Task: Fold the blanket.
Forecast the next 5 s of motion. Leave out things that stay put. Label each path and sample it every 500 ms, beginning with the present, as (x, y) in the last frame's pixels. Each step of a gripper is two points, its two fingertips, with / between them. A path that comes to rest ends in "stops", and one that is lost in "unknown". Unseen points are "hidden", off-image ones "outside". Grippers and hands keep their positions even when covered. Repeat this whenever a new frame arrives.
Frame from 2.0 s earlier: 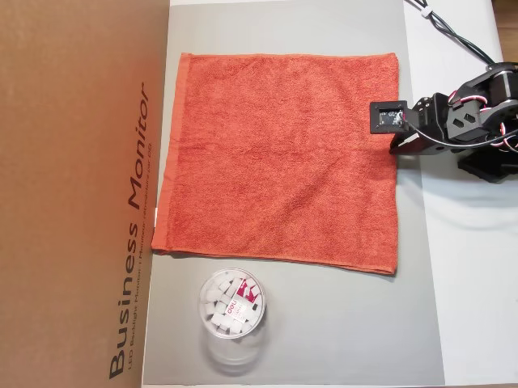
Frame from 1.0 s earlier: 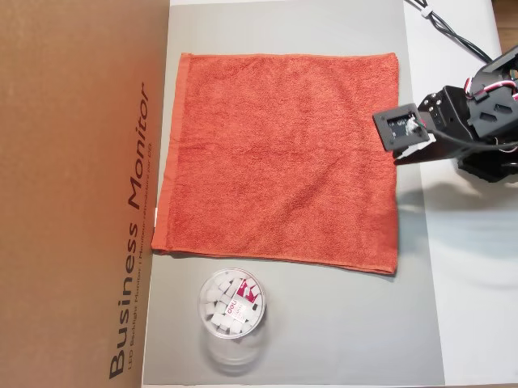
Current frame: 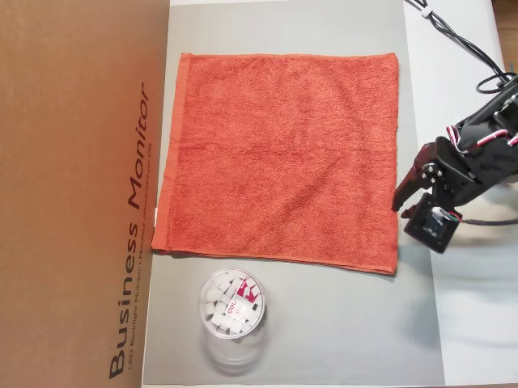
orange towel: (281, 160) (281, 160) (281, 160) (281, 160) (281, 160) (281, 160) (281, 160) (281, 160) (281, 160) (286, 162) (293, 164)
gripper: (399, 217)/(395, 215) (417, 246)/(396, 238) (410, 258)/(389, 252) (402, 264)/(381, 258) (397, 266)/(377, 260) (397, 265)/(385, 261) (396, 264)/(396, 263) (390, 273)/(372, 267) (383, 263)/(375, 258) (384, 261)/(383, 261) (407, 264)/(407, 263)

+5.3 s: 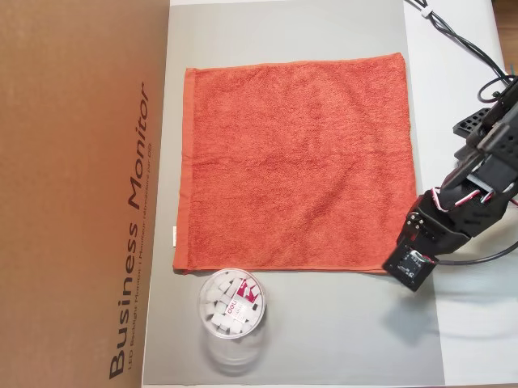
orange towel: (296, 166) (292, 162) (284, 156) (277, 151) (271, 147) (268, 143) (264, 132) (260, 129) (258, 132) stops
gripper: (403, 259)/(403, 259) (377, 214)/(377, 214) (346, 169)/(346, 169) (317, 135)/(317, 135) (274, 93)/(274, 93) (239, 67)/(239, 67) (216, 33)/(216, 33) (210, 36)/(210, 36) (204, 46)/(204, 46) (199, 50)/(199, 50) (198, 54)/(204, 40)

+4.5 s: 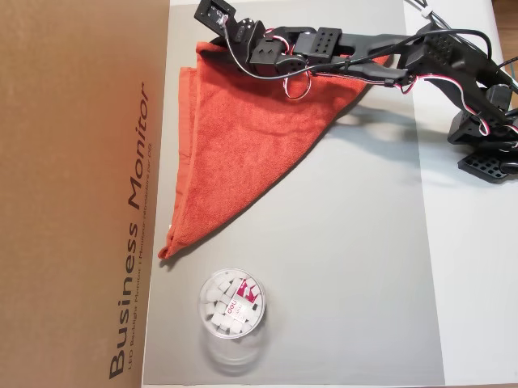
gripper: (199, 50)/(199, 50) (198, 54)/(204, 40) (194, 43)/(204, 22) (220, 6)/outside outside outside (348, 20)/(364, 18) (382, 34)/(396, 39) (385, 49)/(403, 61) (375, 48)/(391, 60) (364, 45)/(380, 54)

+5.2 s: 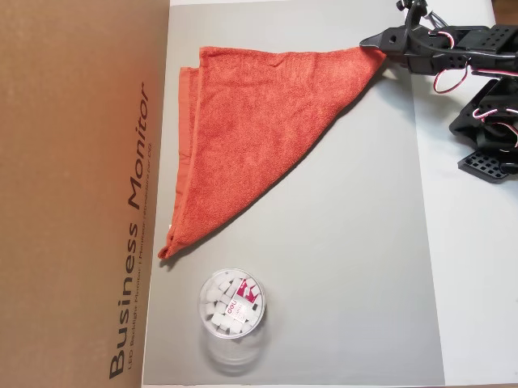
orange towel: (256, 134) (256, 134) (262, 129) (268, 124) (274, 120) (273, 108) (268, 104) (260, 112) (255, 125) (250, 140) (251, 141)
gripper: (360, 44)/(376, 51) (360, 53)/(376, 57) (362, 51)/(368, 52) (374, 51)/(374, 51) (383, 36)/(384, 35) outside outside outside (236, 53)/(236, 52) (234, 134)/(234, 133) (236, 167)/(236, 166)

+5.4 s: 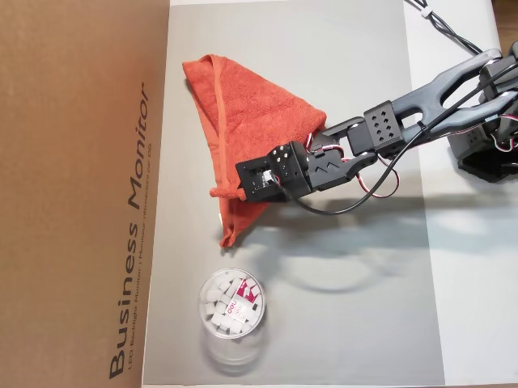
orange towel: (251, 142) (249, 147) (248, 152) (247, 154) stops
gripper: (235, 197)/(235, 196) (235, 215)/(235, 214) (237, 221)/(237, 220) (246, 242)/(238, 231) (255, 242)/(245, 231) (275, 246)/(265, 234) (290, 236)/(281, 223) (288, 185)/(283, 173) (298, 122)/(298, 122) (314, 91)/(314, 91) (331, 102)/(331, 102)

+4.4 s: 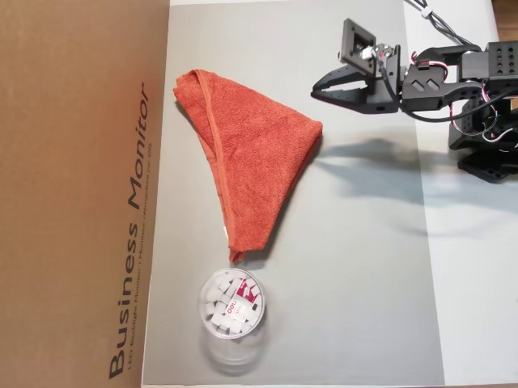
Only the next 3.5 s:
gripper: (311, 91)/(311, 91) (326, 96)/(326, 96) (359, 114)/(359, 114) (376, 125)/(376, 125) (375, 134)/(375, 134) (385, 141)/(385, 141) stops

